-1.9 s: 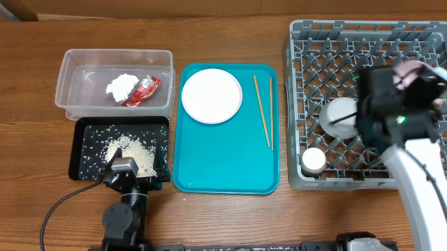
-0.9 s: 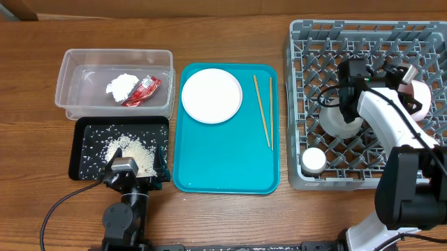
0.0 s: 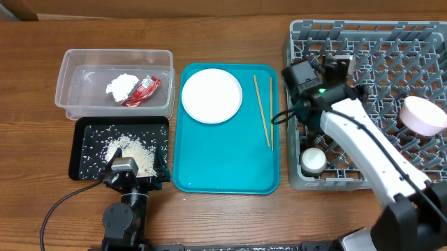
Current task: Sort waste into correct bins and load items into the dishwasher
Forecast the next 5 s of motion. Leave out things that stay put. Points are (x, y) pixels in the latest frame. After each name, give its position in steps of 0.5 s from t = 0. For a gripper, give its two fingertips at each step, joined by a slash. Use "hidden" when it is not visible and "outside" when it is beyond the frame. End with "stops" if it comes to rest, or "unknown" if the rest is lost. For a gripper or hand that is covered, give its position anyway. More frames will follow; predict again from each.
pink bowl: (423, 116) (419, 119) (421, 117) (421, 104) (421, 86) (440, 101) (425, 100) (424, 100) (427, 105) (409, 105) (391, 108)
robot's right gripper: (343, 96)/(367, 97) (401, 97)/(423, 118) (434, 119)/(443, 141) (438, 140)/(439, 141) (444, 105)/(444, 105) outside (442, 114)/(442, 114) (435, 101)/(435, 101) (441, 108)/(441, 108) (414, 104)/(419, 102) (336, 91)/(355, 88)

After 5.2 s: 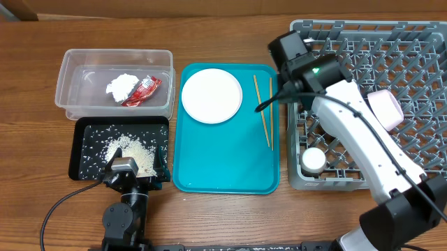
wooden chopstick: (262, 111) (262, 111) (263, 111) (289, 81) (303, 95) hidden hidden hidden hidden hidden hidden
wooden chopstick: (271, 114) (271, 114) (271, 114) (271, 114) (271, 114) (271, 114) (271, 114) (272, 122) (273, 127) stops
robot's right gripper: (288, 90)/(309, 87) (251, 107)/(269, 105) (265, 116)/(266, 116) (270, 100)/(270, 100) (307, 84)/(317, 83) (259, 100)/(276, 97) (264, 112)/(277, 111) (272, 118)/(272, 118) (287, 79)/(287, 79) (265, 111)/(278, 110) (265, 118)/(272, 117)

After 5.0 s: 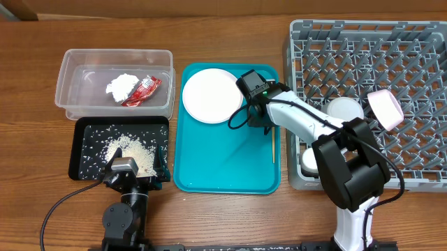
pink bowl: (385, 109) (385, 109) (385, 109) (389, 109) (396, 109) stops
wooden chopstick: (273, 127) (281, 128) (284, 128) (284, 128) (284, 128) (284, 128) (284, 128) (284, 128) (284, 127) hidden (311, 104)
grey dish rack: (370, 105) (370, 105) (370, 105) (374, 105) (379, 105) stops
pale grey bowl: (342, 117) (342, 117) (342, 117) (346, 118) (354, 119) stops
small white cup: (314, 161) (314, 161) (314, 161) (320, 163) (330, 166) stops
robot's right gripper: (265, 118)/(272, 118) (267, 116)/(277, 116) (263, 115)/(274, 114) (277, 115)/(291, 116) (284, 116)/(294, 116) (273, 122)/(279, 121) (273, 116)/(282, 116) (284, 114)/(292, 114) (287, 120)/(287, 120) (304, 83)/(305, 83) (311, 79)/(325, 77)

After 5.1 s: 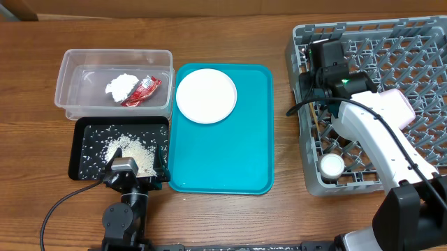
pinkish-white plate: (206, 96) (206, 96) (206, 96) (206, 96) (205, 103) (205, 109) (239, 94) (344, 49) hidden hidden (351, 66)
pale grey bowl: (354, 119) (354, 119) hidden hidden hidden (344, 121) stops
small white cup: (331, 166) (331, 166) (325, 166) (318, 167) hidden hidden (318, 167) stops
robot's right gripper: (310, 84)/(325, 81) (301, 111)/(314, 111) (289, 116)/(300, 115) (269, 85)/(285, 84) (232, 93)/(249, 92) (235, 108)/(236, 108) (265, 83)/(266, 83) (381, 53)/(382, 53) (387, 57)/(387, 57) (350, 57)/(369, 57) (242, 114)/(285, 98)

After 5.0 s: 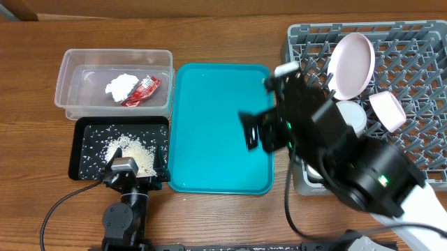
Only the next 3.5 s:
robot's right gripper: (242, 114)/(285, 98) (266, 143)/(309, 121) (357, 110)/(413, 110) (332, 136)/(372, 138) (316, 140)/(350, 138) stops

